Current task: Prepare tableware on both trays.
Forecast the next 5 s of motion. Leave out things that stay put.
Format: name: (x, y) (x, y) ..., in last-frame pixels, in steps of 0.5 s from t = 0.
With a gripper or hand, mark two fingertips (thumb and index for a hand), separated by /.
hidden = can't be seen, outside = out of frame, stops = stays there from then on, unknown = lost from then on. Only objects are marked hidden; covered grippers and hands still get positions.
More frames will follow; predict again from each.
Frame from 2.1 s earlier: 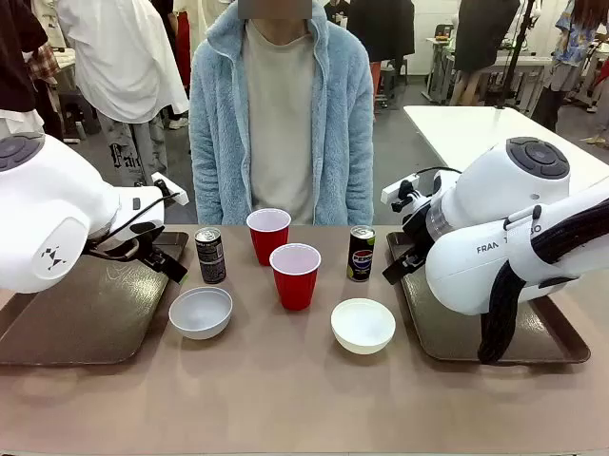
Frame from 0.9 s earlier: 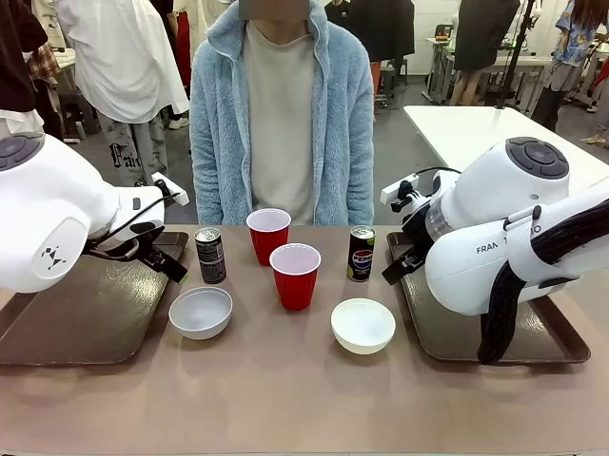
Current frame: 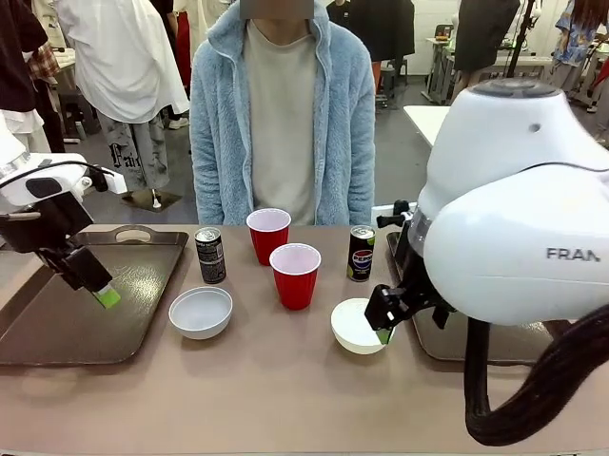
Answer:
red plastic cup: (269, 237) (269, 237) (269, 237) (269, 237) (269, 237) (269, 237) (269, 237) (269, 237) (269, 233) (274, 169) (286, 87)
hand on the right: outside outside outside outside outside outside outside (314, 202)/(313, 215) (277, 218)/(273, 237) (288, 165)/(266, 185) (312, 96)/(263, 106)
robot's left gripper: (113, 304)/(86, 287) (127, 301)/(99, 283) (135, 349)/(108, 336) (57, 255)/(57, 281) (8, 224)/(22, 269) (20, 236)/(27, 280) (8, 235)/(13, 279) (10, 235)/(15, 280) (10, 235)/(15, 280) (63, 224)/(47, 258) (183, 273)/(140, 279)
robot's right gripper: (434, 325)/(381, 338) (424, 322)/(373, 335) (437, 322)/(385, 326) (501, 267)/(474, 226) outside outside outside stops

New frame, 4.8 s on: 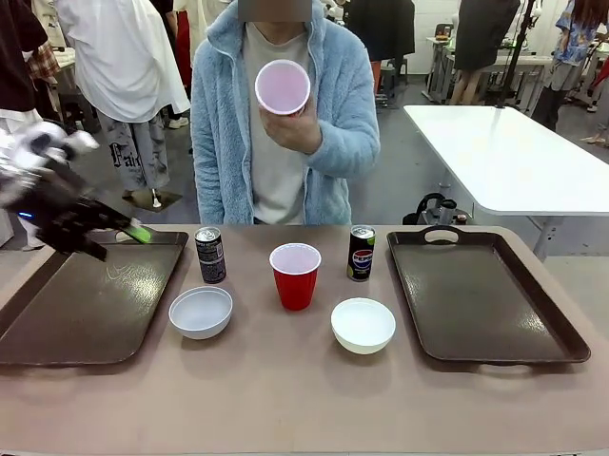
red plastic cup: (283, 88) (290, 85) (425, 163) (446, 188) (467, 213) (488, 237) stops
light gray bowl: (201, 313) (201, 313) (201, 313) (201, 313) (201, 313) (201, 313) (202, 313) (202, 313) (173, 319) (136, 311) (97, 300)
hand on the left: outside outside outside outside outside outside outside outside outside (222, 205)/(211, 215) (226, 247)/(197, 252)
hand on the right: (310, 97)/(261, 109) (315, 94)/(266, 101) (425, 147)/(454, 161) outside outside outside outside outside outside outside outside
robot's left gripper: (143, 241)/(107, 258) (191, 292)/(145, 293) (189, 281)/(144, 284) (182, 273)/(138, 270) (207, 281)/(168, 272) (207, 305)/(191, 300) (197, 306)/(192, 304) (188, 305)/(185, 305) (153, 316)/(151, 315) (111, 313)/(109, 313) (71, 306)/(69, 306)

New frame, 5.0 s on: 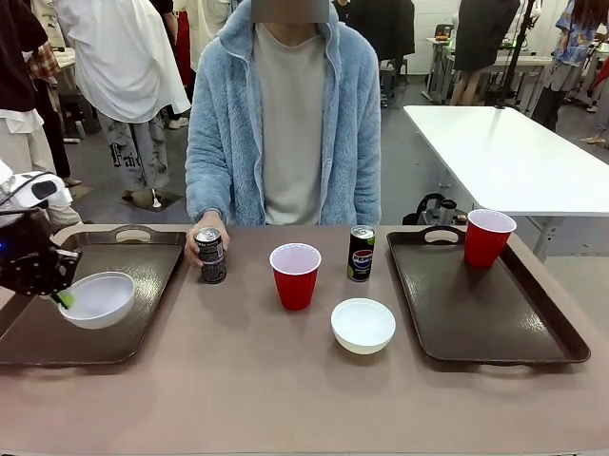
black soda can: (210, 255) (160, 237) (136, 242) (112, 248) (98, 252) stops
light gray bowl: (97, 300) (84, 303) (80, 302) (76, 302) (78, 303) (90, 309) (95, 312) stops
hand on the left: (226, 247)/(197, 252) (177, 226)/(143, 230) (162, 222)/(137, 226) (148, 217)/(130, 222) (139, 215)/(127, 219) outside outside outside outside outside outside
robot's left gripper: (71, 306)/(69, 306) (55, 309)/(53, 310) (44, 295)/(42, 296) (44, 303)/(42, 303) (46, 300)/(44, 300) (64, 299)/(62, 299) (88, 308)/(48, 307) (71, 291)/(38, 289) (60, 281)/(14, 277) (62, 286)/(16, 281) (56, 256)/(24, 264)

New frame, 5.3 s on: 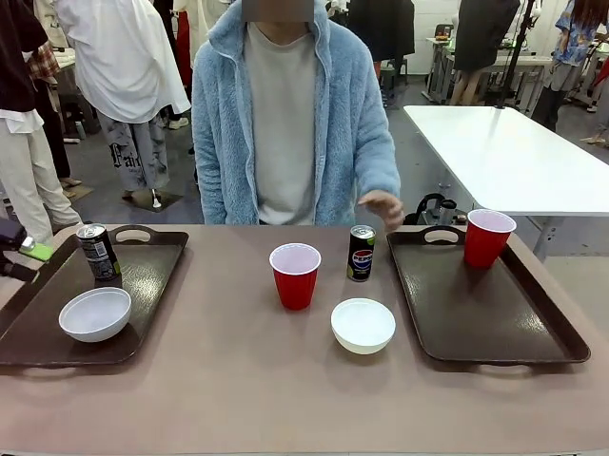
black Pepsi can: (361, 254) (361, 254) (350, 219) (323, 158) (271, 97) (279, 102) (324, 138) (425, 219) (486, 268) stops
hand on the right: (359, 202)/(391, 214) (346, 245)/(372, 248) (338, 214)/(357, 222) (320, 156)/(319, 170) (287, 96)/(254, 102) (294, 105)/(261, 108) (334, 142)/(313, 142) (421, 220)/(432, 219) (458, 263)/(491, 263) (399, 244)/(424, 249) outside
robot's left gripper: (50, 259)/(36, 278) outside outside stops
robot's right gripper: outside outside outside outside outside (531, 274)/(488, 239) (473, 270)/(422, 248) (484, 262)/(434, 237) (475, 267)/(425, 246) (466, 255)/(414, 243) (440, 247)/(387, 244)

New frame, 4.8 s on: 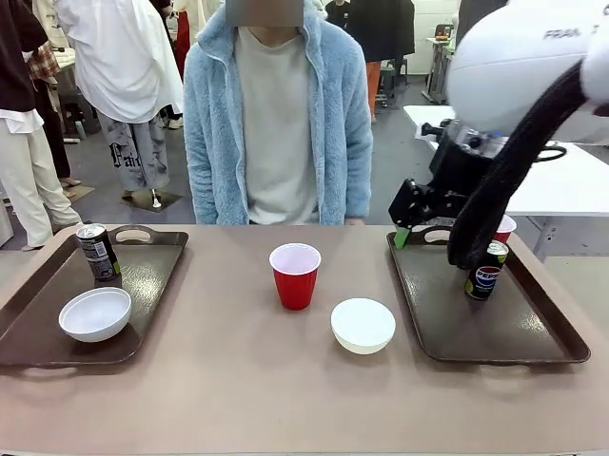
red plastic cup: (295, 275) (295, 275) (295, 275) (295, 275) (296, 275) (296, 269) (274, 249) (221, 219) (168, 190) (146, 233) (143, 245)
hand on the left: outside outside outside outside outside (302, 244)/(279, 275) (280, 231)/(260, 261) (234, 207)/(202, 229) (187, 182)/(143, 196) (170, 231)/(131, 229) (165, 217)/(149, 220)
robot's right gripper: (453, 251)/(400, 245) (422, 244)/(370, 245) (427, 241)/(375, 241) (426, 243)/(374, 243) (422, 271)/(372, 277) (420, 295)/(370, 303) (473, 315)/(418, 324) (440, 296)/(388, 304) (410, 295)/(363, 294) (410, 293)/(363, 293) (410, 313)/(362, 315)

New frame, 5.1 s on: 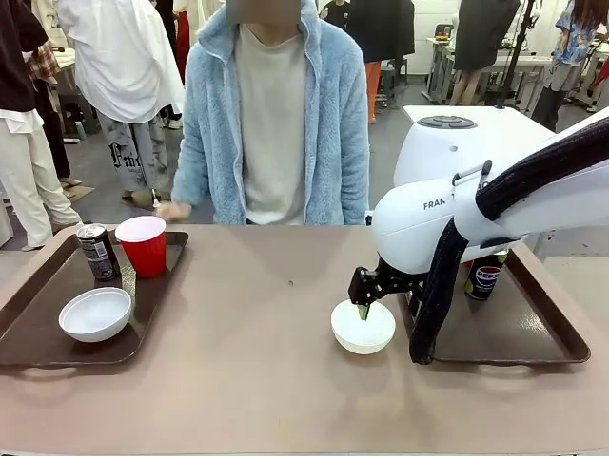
white bowl: (363, 326) (359, 326) (356, 327) (358, 311) (364, 285) (438, 300) (463, 305) (458, 317) (452, 329) stops
robot's right gripper: (410, 314)/(363, 316) (394, 320)/(364, 321) (386, 320)/(364, 321) (376, 315)/(374, 315) (395, 282)/(393, 282) (476, 292)/(474, 292) (489, 303)/(487, 303) (489, 325)/(466, 325) (500, 308)/(461, 311) (519, 282)/(472, 284) (524, 281)/(474, 282)

